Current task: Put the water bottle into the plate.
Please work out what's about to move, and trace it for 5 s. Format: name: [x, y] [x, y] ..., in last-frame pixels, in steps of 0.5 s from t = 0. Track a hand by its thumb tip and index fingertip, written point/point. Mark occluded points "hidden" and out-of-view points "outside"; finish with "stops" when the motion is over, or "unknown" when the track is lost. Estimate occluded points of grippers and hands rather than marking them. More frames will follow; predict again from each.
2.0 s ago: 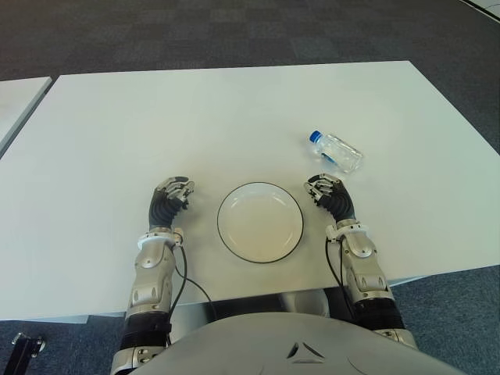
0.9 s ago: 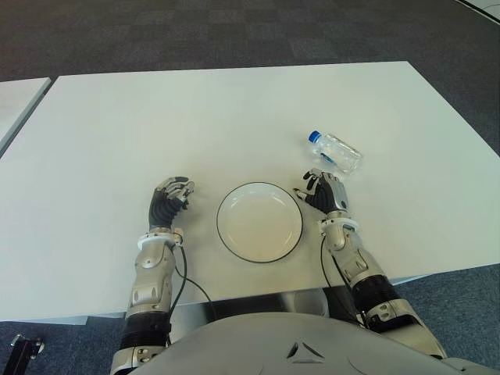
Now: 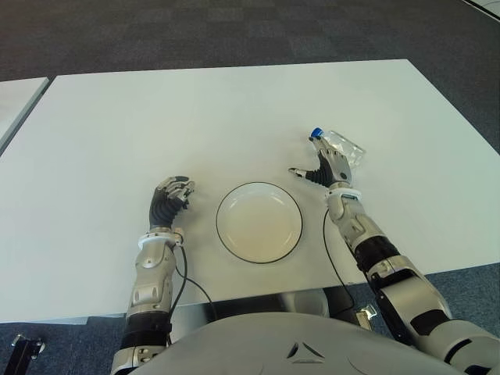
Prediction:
right robot hand: [290, 170]/[310, 138] [294, 150]/[316, 125] [300, 138]/[326, 114] [305, 131]/[334, 105] [314, 116]/[347, 92] [324, 129]/[354, 111] [321, 149]/[346, 130] [320, 155]/[345, 134] [319, 161]/[344, 138] [319, 166]/[343, 141] [319, 165]/[344, 141]

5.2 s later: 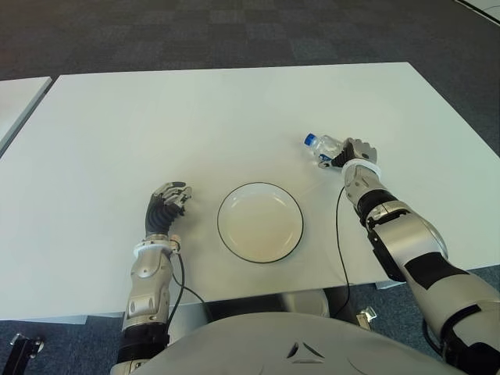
clear water bottle with blue cap: [333, 152] [333, 152] [344, 136] [351, 130] [347, 129] [338, 119] [328, 105] [310, 118] [282, 152] [254, 186] [236, 206]
right robot hand: [319, 165]/[345, 141] [319, 164]/[343, 143] [331, 138]/[345, 134] [345, 122]/[347, 127] [346, 118]/[342, 125] [338, 110]/[331, 117] [326, 104]/[317, 107] [307, 127]/[300, 120] [284, 167]/[280, 144] [261, 206]/[260, 169] [245, 229]/[245, 184]

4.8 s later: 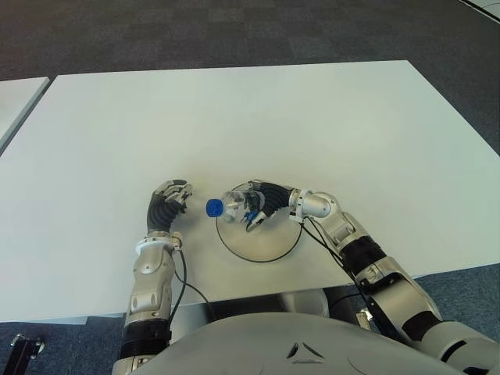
clear water bottle with blue cap: [237, 206] [233, 205] [231, 205] [235, 208] [239, 211] [241, 214] [241, 216] [243, 220] [246, 222] [249, 229] [250, 230]
right robot hand: [248, 230]/[248, 184] [242, 227]/[240, 185] [238, 226]/[232, 186] [238, 230]/[228, 185] [239, 233]/[224, 184] [236, 234]/[224, 187] [237, 236]/[226, 191] [238, 240]/[227, 195] [240, 239]/[231, 193] [244, 229]/[237, 180] [248, 221]/[243, 168]

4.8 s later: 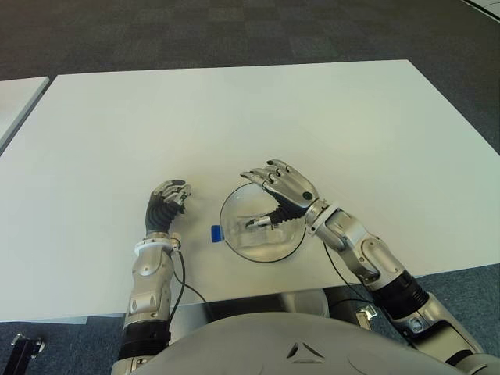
right robot hand: [246, 226]/[241, 174] [250, 215]/[246, 159] [251, 213]/[249, 150] [261, 196]/[273, 130] [281, 184]/[300, 130] [301, 178]/[318, 142] [307, 183]/[321, 156] [308, 188]/[322, 168] [315, 182]/[321, 174] [317, 178]/[320, 174] [317, 177]/[320, 174]

